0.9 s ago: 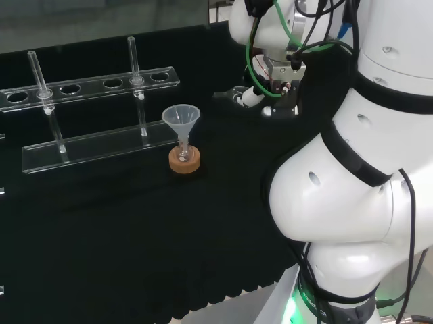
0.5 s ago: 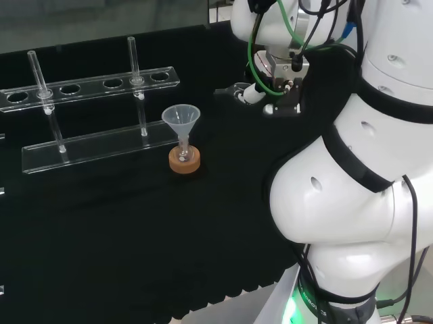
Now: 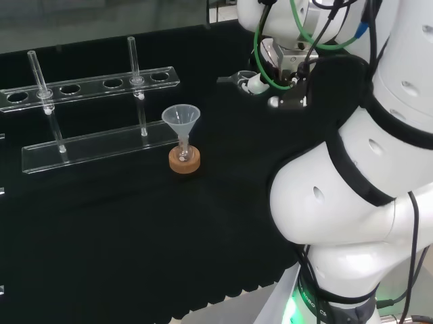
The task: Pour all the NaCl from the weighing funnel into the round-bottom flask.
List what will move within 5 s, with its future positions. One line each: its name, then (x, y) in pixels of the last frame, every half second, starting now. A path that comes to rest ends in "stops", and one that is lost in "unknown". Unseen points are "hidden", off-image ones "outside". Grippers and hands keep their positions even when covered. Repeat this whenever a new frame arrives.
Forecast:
glass weighing funnel: (240, 78) (239, 76) (228, 83) (217, 90) (210, 92) (206, 93) (206, 94) (205, 93) (203, 92) stops
robot's hand: (249, 80) (249, 78) (238, 84) (225, 91) (219, 92) (214, 91) (212, 92) (213, 89) (210, 87) stops

